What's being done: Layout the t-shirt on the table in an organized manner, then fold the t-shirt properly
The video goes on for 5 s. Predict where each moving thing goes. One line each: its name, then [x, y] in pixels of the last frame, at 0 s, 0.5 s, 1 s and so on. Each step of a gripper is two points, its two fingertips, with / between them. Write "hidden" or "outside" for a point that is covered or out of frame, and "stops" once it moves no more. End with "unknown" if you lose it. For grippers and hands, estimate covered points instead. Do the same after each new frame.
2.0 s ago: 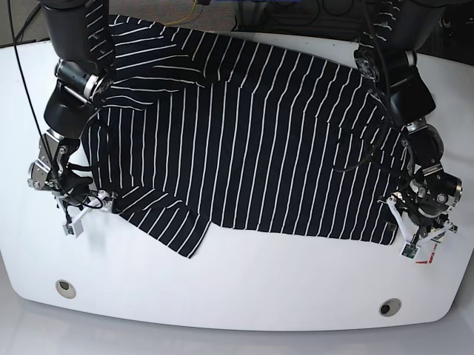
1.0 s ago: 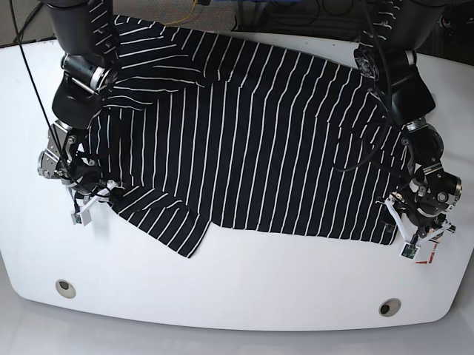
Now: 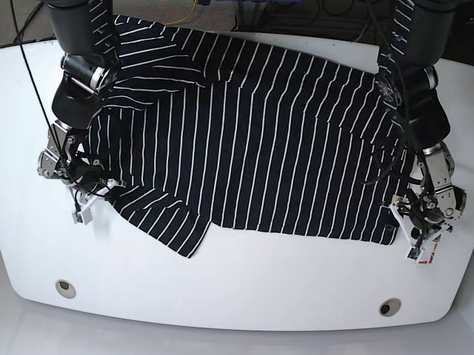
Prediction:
navy white-striped t-shirt: [233, 138] [233, 138] [233, 138] [233, 138] [233, 138] [233, 138] [233, 138] [233, 138] [232, 135] [231, 129] [230, 123]
robot's left gripper: [411, 238]/[390, 231] [413, 244]/[393, 240] [406, 235]/[386, 234] [411, 233]/[391, 233] [405, 223]/[385, 222] [394, 225]/[374, 224] [388, 226]/[372, 226] [380, 227]/[378, 227] [380, 231]/[379, 231] [390, 225]/[389, 225] [404, 211]/[403, 211]
robot's right gripper: [115, 198]/[114, 197] [115, 196]/[114, 195] [114, 196]/[113, 195] [114, 195]/[113, 195] [114, 195]/[113, 195] [114, 195]/[113, 195] [114, 195]/[113, 195] [113, 195]/[112, 195] [98, 201]/[97, 201] [87, 195]/[86, 196] [80, 178]/[79, 178]

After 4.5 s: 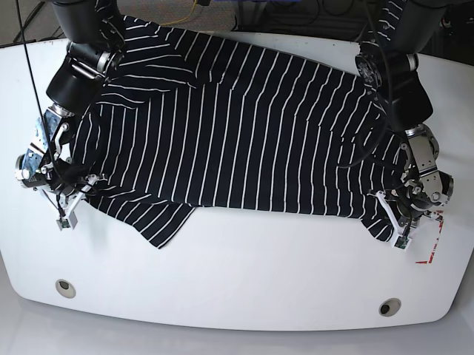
navy white-striped t-shirt: [231, 129] [230, 123] [227, 110] [222, 102] stops
robot's left gripper: [390, 225]/[389, 225] [404, 211]/[403, 211] [414, 180]/[413, 180] [418, 154]/[416, 153] [422, 153]/[421, 152] [424, 166]/[408, 157] [417, 189]/[396, 178] [404, 195]/[381, 185] [361, 174]/[360, 173] [339, 157]/[338, 156] [341, 148]/[339, 146]
robot's right gripper: [87, 195]/[86, 196] [80, 178]/[79, 178] [70, 153]/[69, 154] [72, 117]/[71, 117] [79, 101]/[77, 101] [90, 94]/[57, 105] [83, 121]/[49, 131] [109, 130]/[74, 137] [125, 114]/[106, 119] [118, 101]/[118, 101] [114, 74]/[113, 74]

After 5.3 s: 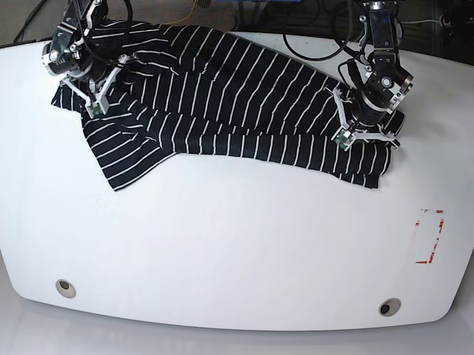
navy white-striped t-shirt: [221, 102] [220, 119] [219, 126] [219, 126] [219, 126] [220, 126] [222, 124] [222, 119] [219, 115] stops
robot's left gripper: [343, 147]/[341, 145] [353, 141]/[351, 140] [351, 132]/[349, 131] [351, 131]/[349, 130] [360, 158]/[358, 156] [354, 147]/[352, 146] [363, 129]/[361, 128] [370, 126]/[369, 125] [374, 140]/[373, 139] [385, 156]/[366, 144] [384, 185]/[365, 172]
robot's right gripper: [118, 80]/[118, 81] [113, 110]/[112, 110] [113, 125]/[113, 125] [114, 126]/[114, 126] [114, 126]/[114, 126] [115, 126]/[114, 126] [114, 126]/[114, 126] [113, 125]/[112, 125] [108, 131]/[101, 134] [105, 160]/[82, 167] [125, 198]/[99, 200]

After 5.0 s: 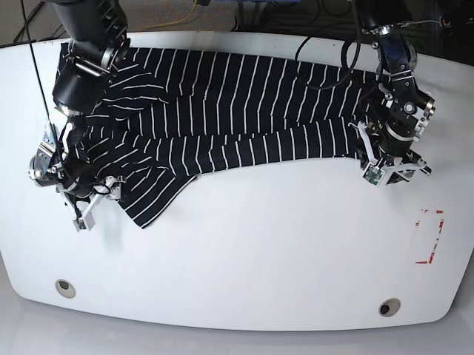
navy white-striped t-shirt: [218, 114] [218, 114] [218, 114] [218, 114] [219, 113] [219, 110] [220, 108] [221, 105] [221, 102] stops
robot's left gripper: [384, 185]/[365, 172] [384, 182]/[365, 170] [384, 182]/[365, 170] [384, 182]/[365, 170] [384, 182]/[365, 170] [382, 179]/[363, 167] [381, 177]/[362, 165] [379, 174]/[360, 162] [378, 174]/[359, 162] [377, 169]/[359, 157] [377, 169]/[358, 157]
robot's right gripper: [125, 198]/[99, 200] [132, 202]/[108, 201] [136, 197]/[113, 196] [145, 191]/[131, 192] [136, 187]/[135, 187] [132, 182]/[131, 182] [149, 145]/[148, 146] [165, 106]/[164, 107] [164, 83]/[163, 84] [149, 79]/[148, 80] [150, 78]/[150, 79]

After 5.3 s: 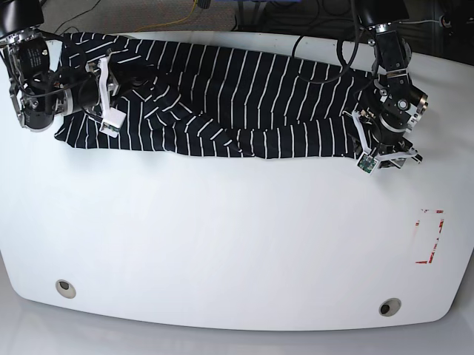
robot's left gripper: [376, 169]/[358, 157] [372, 164]/[354, 152] [372, 164]/[354, 152] [372, 164]/[353, 152] [372, 164]/[353, 152] [372, 166]/[353, 154] [369, 167]/[350, 155] [367, 167]/[352, 157] [362, 163]/[357, 161] stops
robot's right gripper: [148, 76]/[148, 78] [146, 74]/[145, 75] [150, 69]/[149, 70] [146, 66]/[145, 67] [148, 47]/[132, 65] [137, 75]/[117, 94] [144, 105]/[123, 119] [134, 126]/[133, 126] [153, 112]/[152, 112] [199, 90]/[198, 91] [192, 102]/[191, 103]

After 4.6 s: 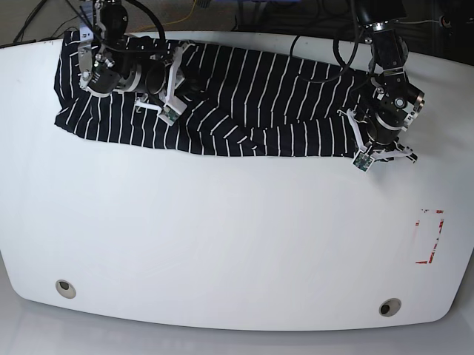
robot's left gripper: [362, 164]/[358, 162] [362, 166]/[358, 164] [363, 169]/[359, 166] [358, 169]/[354, 166] [358, 169]/[354, 166] [362, 169]/[358, 167] [361, 169]/[357, 166] [361, 169]/[357, 166] [361, 169]/[357, 166] [364, 185]/[359, 182] [352, 175]/[347, 173]
robot's right gripper: [203, 86]/[202, 87] [174, 110]/[173, 111] [149, 119]/[148, 119] [168, 106]/[167, 107] [196, 85]/[195, 86] [168, 103]/[167, 104] [162, 120]/[161, 121] [187, 93]/[185, 94] [166, 86]/[165, 87] [128, 125]/[126, 126] [127, 117]/[126, 118]

